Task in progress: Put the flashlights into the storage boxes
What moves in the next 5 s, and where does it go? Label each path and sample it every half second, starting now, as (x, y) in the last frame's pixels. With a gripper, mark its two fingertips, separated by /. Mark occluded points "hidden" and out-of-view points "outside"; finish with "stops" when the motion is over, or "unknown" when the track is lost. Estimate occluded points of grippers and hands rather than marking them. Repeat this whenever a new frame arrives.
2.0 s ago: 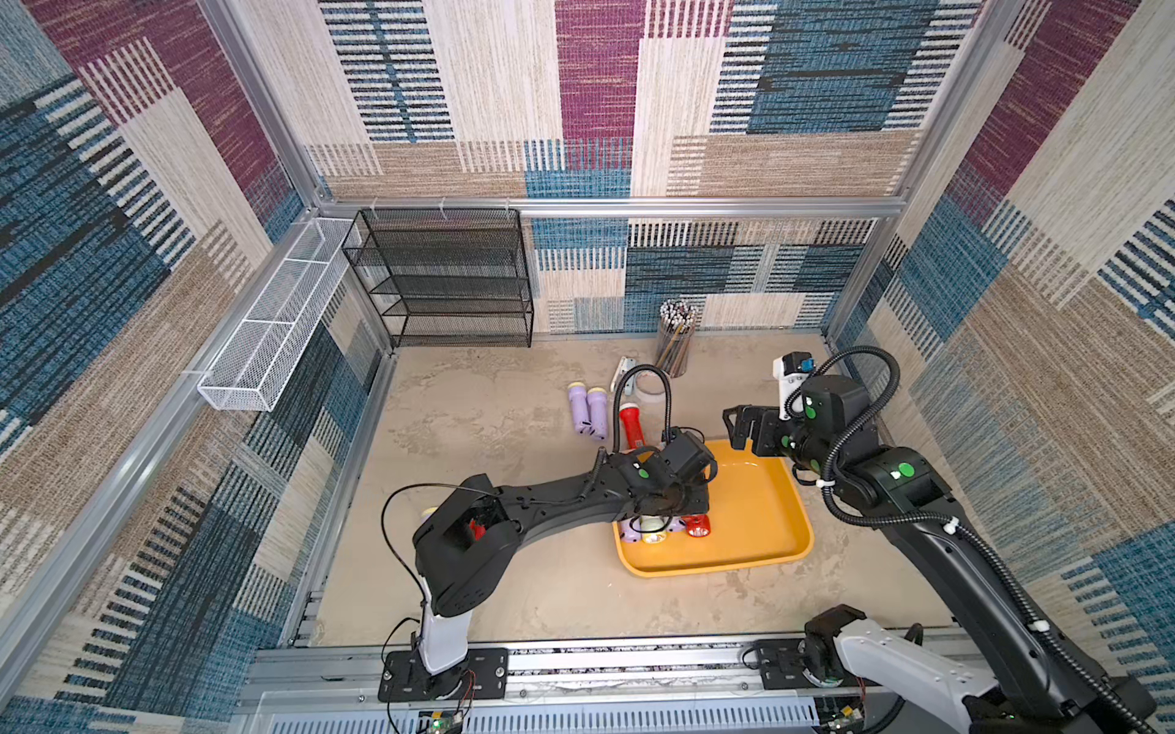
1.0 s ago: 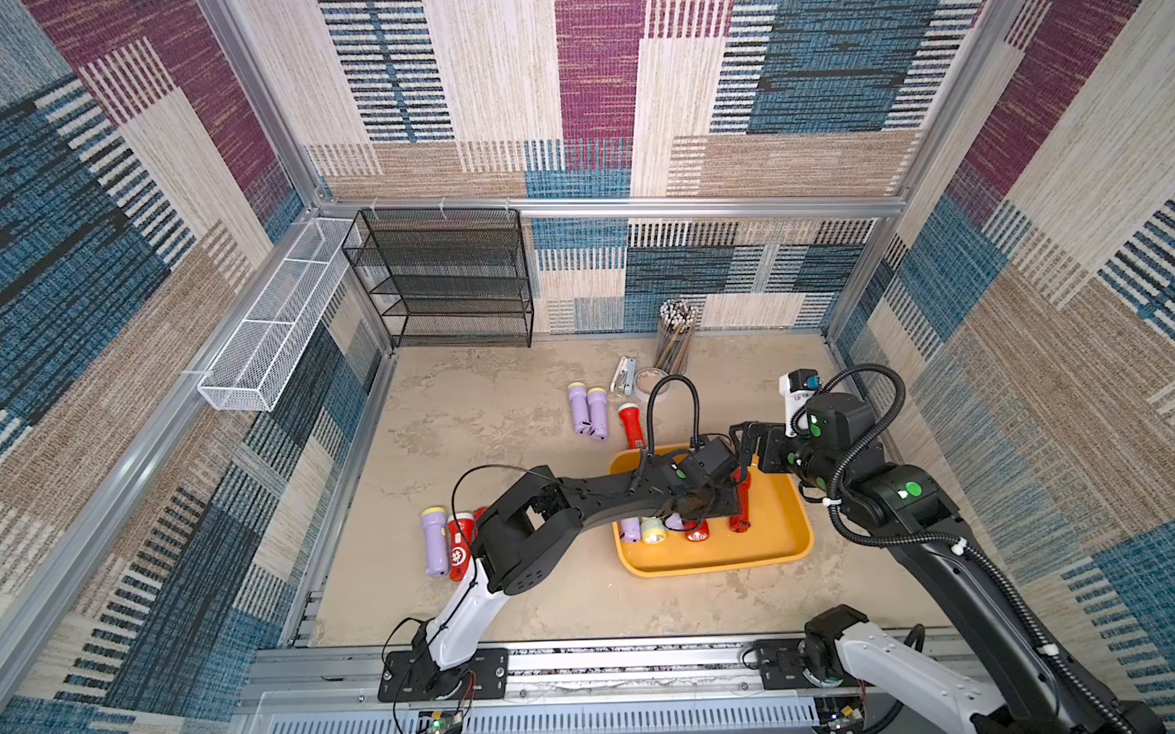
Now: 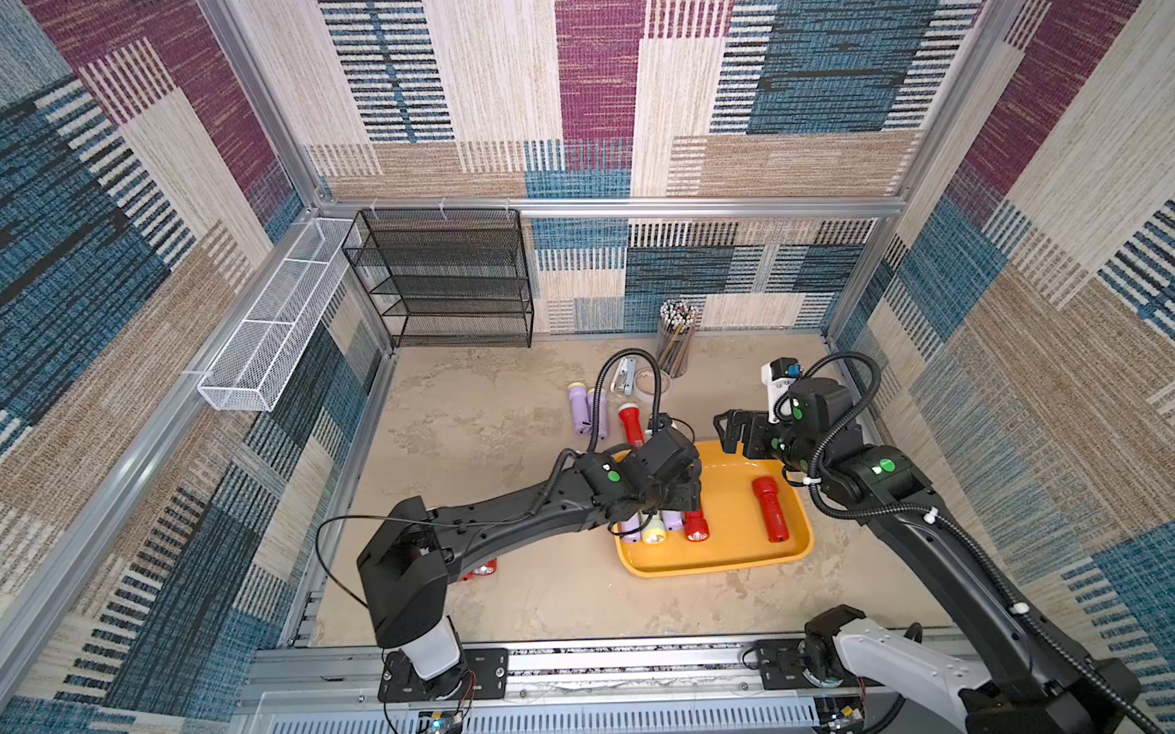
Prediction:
red flashlight with white rim: (632, 428) (632, 428) (632, 428) (632, 428) (632, 428) (632, 428) (633, 415) (635, 403) (659, 407) (703, 471) (716, 503)
robot's left gripper: (664, 485)/(700, 486) (578, 474)/(630, 478) (534, 471)/(584, 470) (524, 477)/(572, 470) (521, 482)/(568, 474) (514, 486)/(560, 476) (513, 487)/(558, 476) (508, 485)/(554, 474) (503, 489)/(550, 477) (509, 499)/(554, 487) (510, 502)/(554, 489)
robot's right gripper: (715, 420)/(764, 421) (685, 406)/(730, 407) (655, 392)/(696, 394) (628, 397)/(655, 397) (617, 416)/(645, 416) (617, 418)/(639, 418) (621, 416)/(640, 416) (620, 388)/(640, 388) (643, 382)/(665, 381) (693, 453)/(716, 451) (704, 488)/(728, 487)

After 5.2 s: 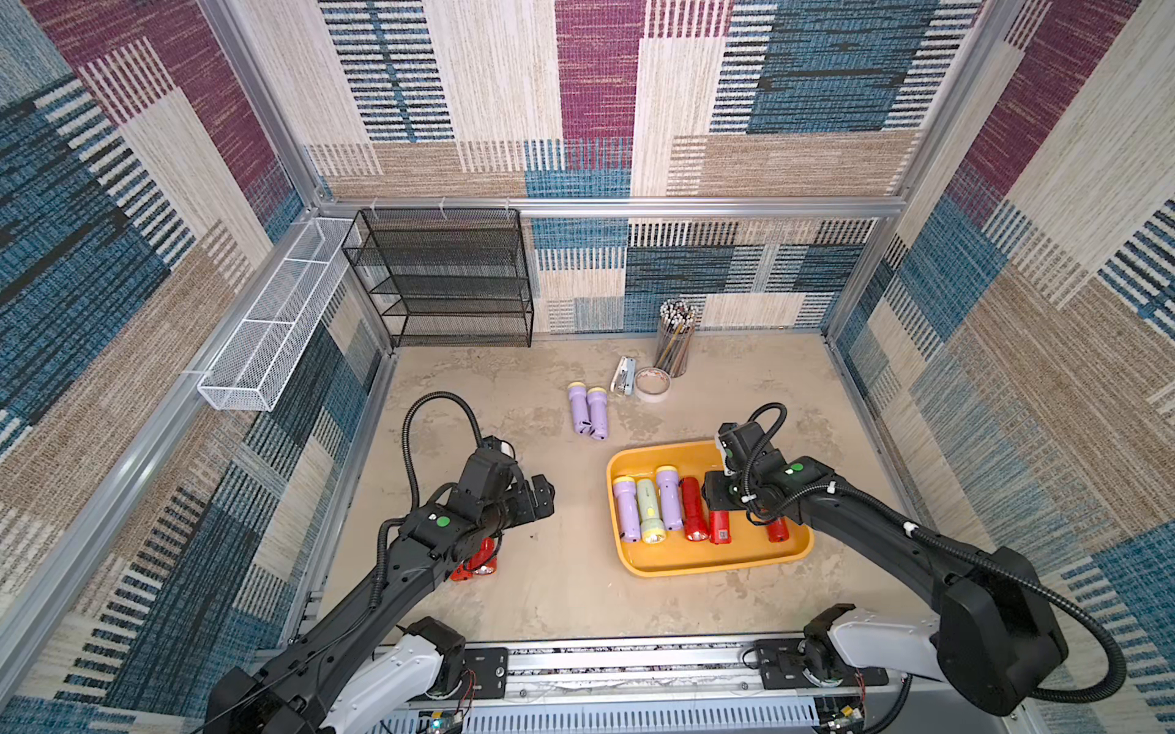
robot's left gripper: (508, 504)/(553, 490) (507, 505)/(552, 492) (502, 500)/(548, 488) (501, 496)/(549, 488) (504, 497)/(551, 490) (508, 496)/(555, 489) (506, 497)/(553, 490) (514, 494)/(558, 486) (539, 494)/(583, 490) (551, 491)/(596, 490) (529, 489)/(577, 488)
robot's right gripper: (702, 493)/(726, 492) (693, 489)/(724, 488) (678, 446)/(716, 446) (634, 415)/(673, 414) (602, 405)/(627, 403) (592, 412)/(616, 410) (595, 415)/(611, 413) (603, 409)/(620, 407) (618, 407)/(636, 405) (627, 422)/(656, 418) (600, 408)/(623, 405)

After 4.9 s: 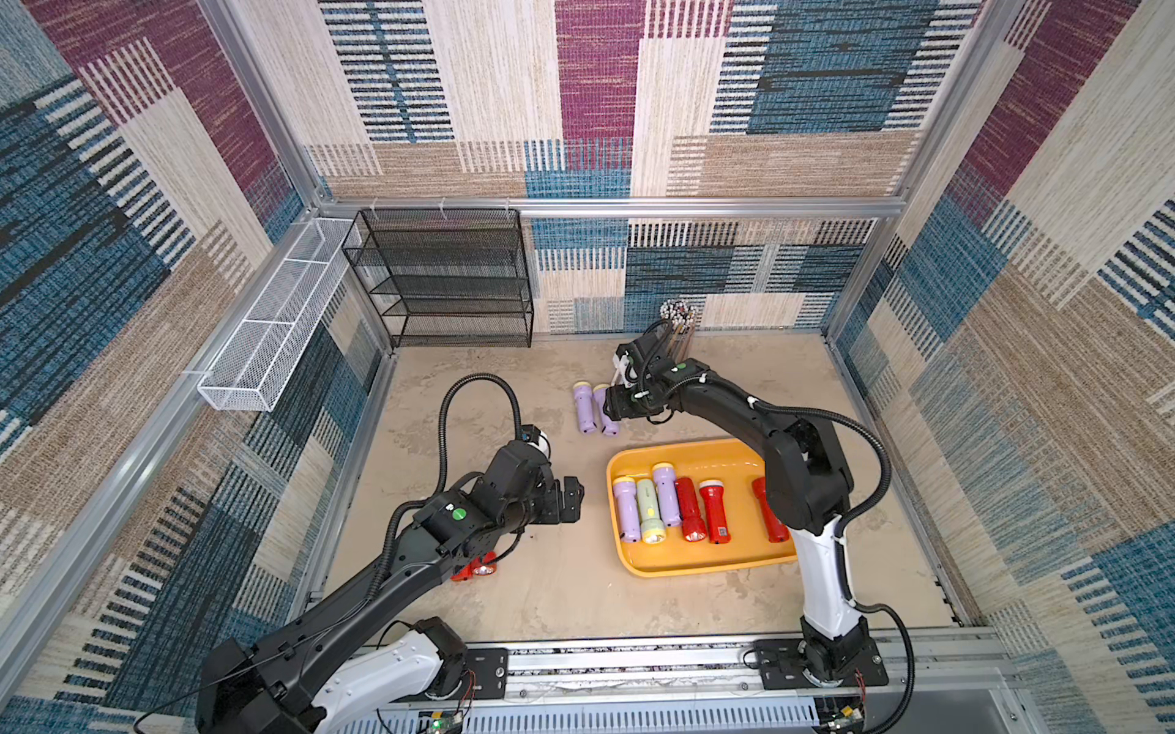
purple flashlight: (606, 409) (606, 409) (609, 408) (612, 397) (642, 409) (690, 440) (723, 478) (730, 499) stops
purple flashlight: (584, 407) (584, 407) (578, 407) (569, 408) (566, 409) (566, 409) (560, 412) stops
robot's right gripper: (604, 410)/(628, 407) (595, 413)/(617, 410) (598, 413)/(612, 411) (602, 409)/(617, 406) (618, 388)/(634, 386) (675, 436)/(693, 434) (714, 491)/(734, 490) (718, 500)/(738, 501) (728, 505)/(749, 507) (720, 500)/(750, 502) (689, 451)/(725, 453)

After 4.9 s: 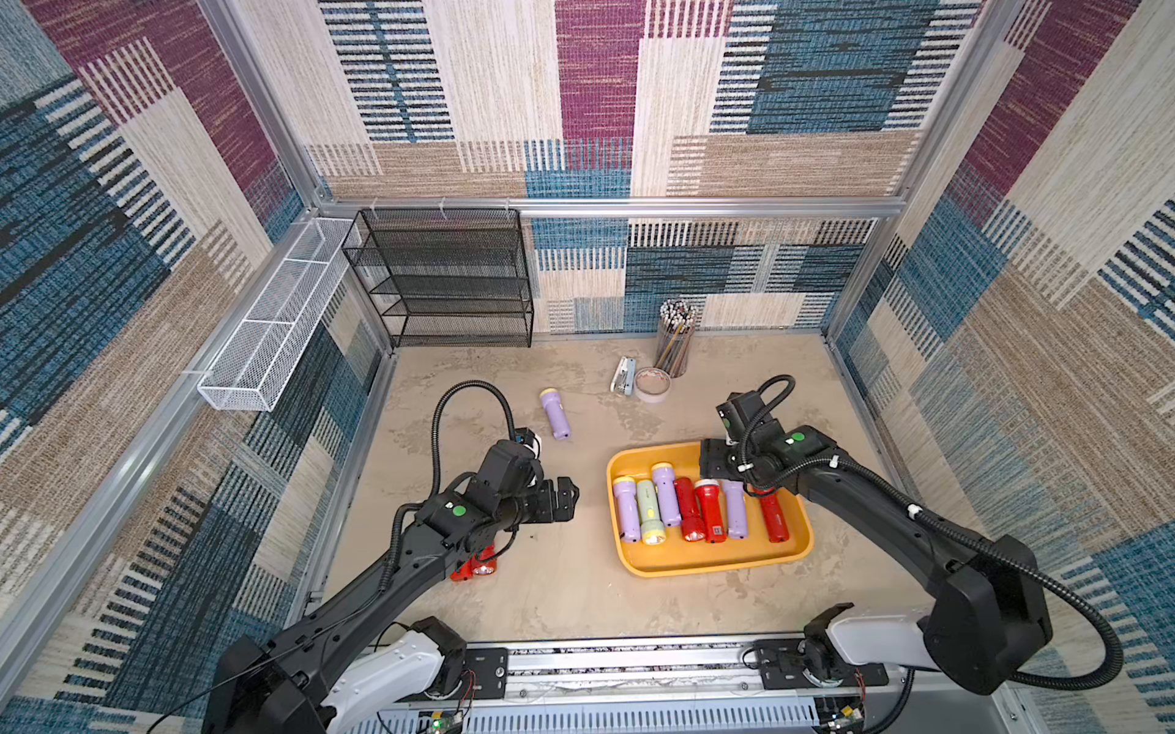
purple flashlight: (554, 413) (554, 413) (554, 413) (555, 413) (557, 412) (559, 405) (568, 391) (608, 401) (641, 426) (669, 461) (697, 496)
robot's left gripper: (532, 495)/(578, 493) (512, 505)/(560, 500) (492, 512)/(542, 505) (483, 511)/(533, 503) (481, 514)/(532, 506) (478, 517)/(529, 508) (480, 520)/(530, 511) (486, 517)/(535, 509) (510, 518)/(556, 509) (528, 517)/(570, 509) (528, 522)/(571, 513)
robot's right gripper: (700, 461)/(737, 464) (630, 418)/(658, 415) (562, 398)/(588, 391) (553, 420)/(578, 412) (551, 424)/(571, 417) (555, 422)/(569, 417) (560, 402)/(574, 398) (591, 409)/(607, 404) (667, 469)/(685, 465) (697, 507)/(716, 507) (694, 516)/(715, 516)

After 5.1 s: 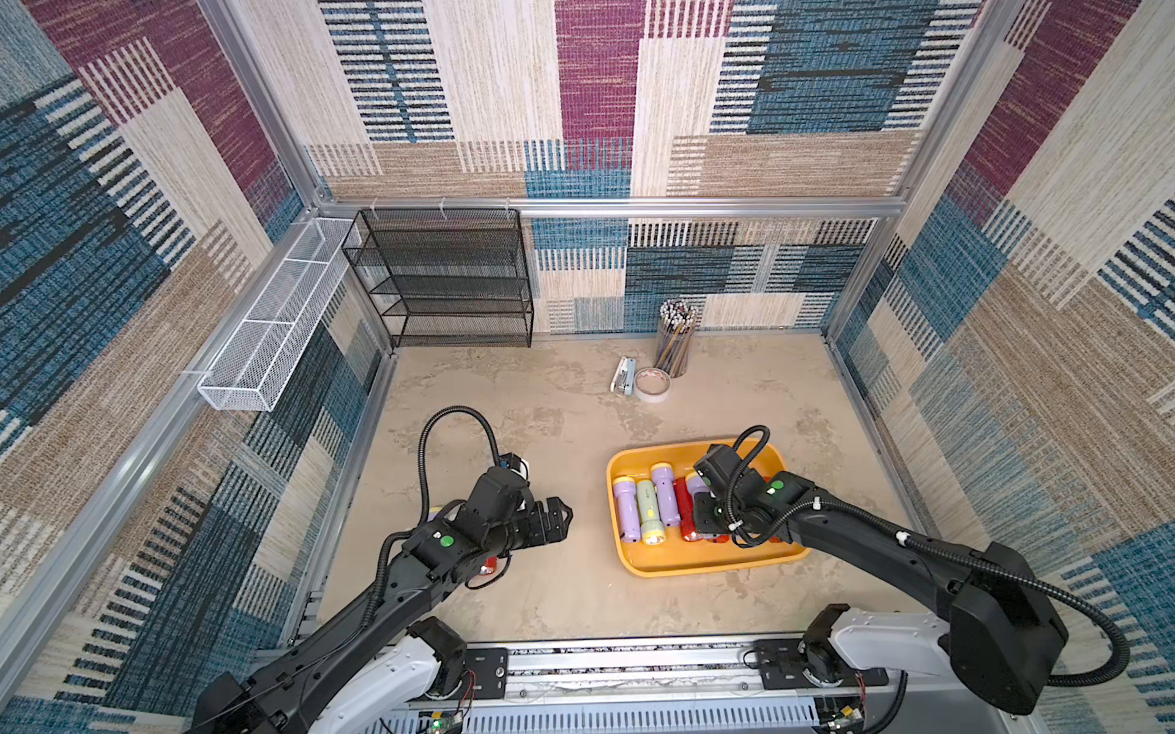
red flashlight: (483, 545) (483, 545) (483, 545) (483, 545) (483, 545) (483, 545) (487, 542) (497, 538) (509, 529) (542, 507) (579, 500)
robot's left gripper: (528, 522)/(571, 513) (526, 521)/(569, 512) (501, 534)/(548, 524) (480, 546)/(529, 535) (473, 548)/(523, 536) (476, 548)/(520, 537) (478, 542)/(517, 529) (486, 536)/(512, 526) (498, 527)/(514, 521) (523, 501)/(540, 494) (603, 480)/(621, 478)
robot's right gripper: (694, 516)/(716, 516) (688, 499)/(725, 501) (662, 489)/(707, 487) (632, 503)/(669, 491) (628, 548)/(659, 528) (628, 555)/(657, 532) (629, 551)/(659, 529) (629, 550)/(659, 528) (631, 547)/(662, 526) (641, 538)/(675, 515) (658, 529)/(696, 509)

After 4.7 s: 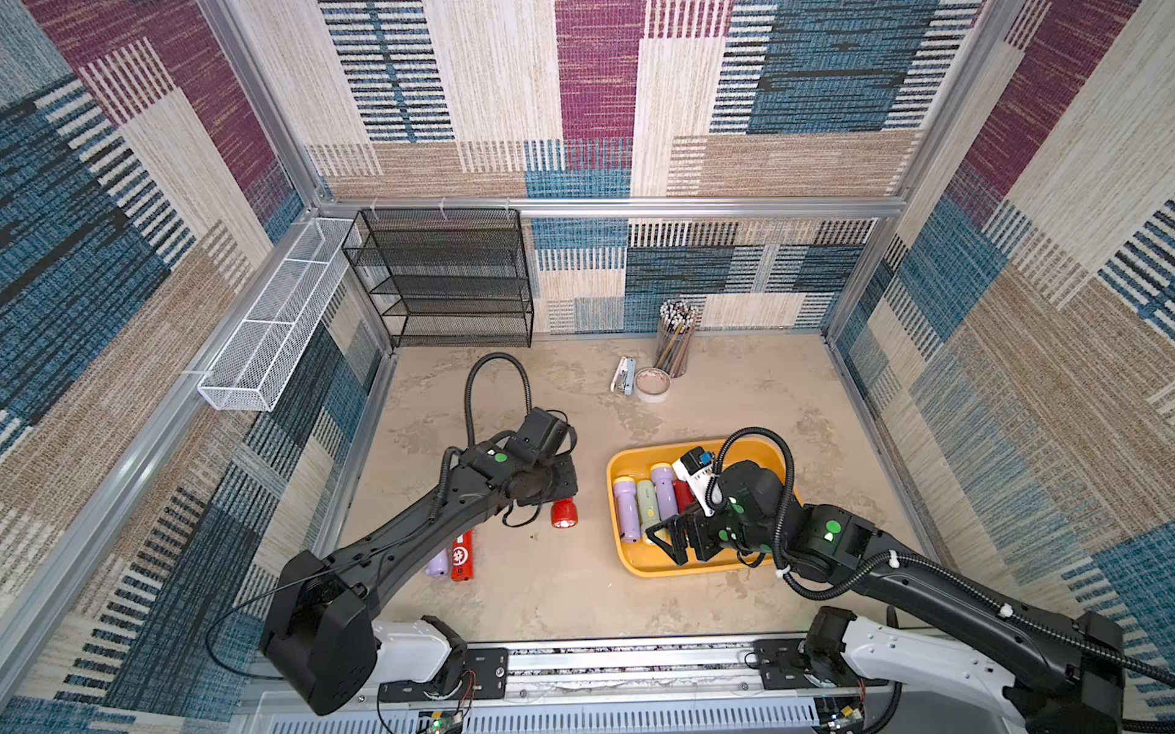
red flashlight with white rim: hidden hidden hidden hidden hidden hidden hidden hidden (688, 483) (671, 472) (665, 471)
purple flashlight: hidden hidden hidden (707, 505) (707, 505) (707, 505) (707, 505) (701, 502) (674, 483) (652, 470) (647, 468)
red flashlight: (562, 495) (590, 503) (618, 510) (636, 516) (637, 519) (637, 519) (637, 519) (629, 515) (606, 496) (586, 482) (579, 479)
yellow storage tray: (709, 506) (709, 506) (709, 506) (709, 506) (709, 506) (709, 506) (709, 506) (701, 502) (674, 483) (651, 469) (646, 466)
purple flashlight: (628, 508) hidden hidden hidden (628, 508) (628, 508) (628, 508) (620, 504) (597, 487) (576, 472) (571, 470)
pale green flashlight: (650, 512) (650, 512) (650, 512) (650, 512) (650, 512) (650, 512) (650, 512) (644, 509) (622, 491) (601, 476) (595, 473)
purple flashlight: (666, 495) (666, 495) (666, 495) (666, 495) (666, 495) (666, 495) (666, 495) (660, 491) (637, 474) (615, 461) (610, 459)
red flashlight: (688, 508) (688, 508) (688, 508) (688, 508) (688, 508) (688, 508) (688, 508) (681, 505) (656, 488) (635, 474) (629, 472)
robot's left gripper: (557, 486)/(574, 481) (621, 481)/(639, 480) (630, 505)/(648, 503) (627, 506)/(651, 503) (632, 496)/(660, 493) (578, 508)/(608, 506) (585, 498)/(616, 496) (603, 484)/(610, 483) (583, 467)/(587, 467) (562, 450)/(565, 449) (532, 455)/(564, 451)
robot's right gripper: (648, 534)/(684, 513) (663, 528)/(701, 509) (664, 529)/(703, 509) (664, 529)/(703, 509) (664, 529)/(702, 509) (662, 528)/(702, 510) (658, 523)/(700, 507) (660, 516)/(703, 502) (658, 510)/(702, 496) (655, 500)/(699, 486) (654, 497)/(697, 482)

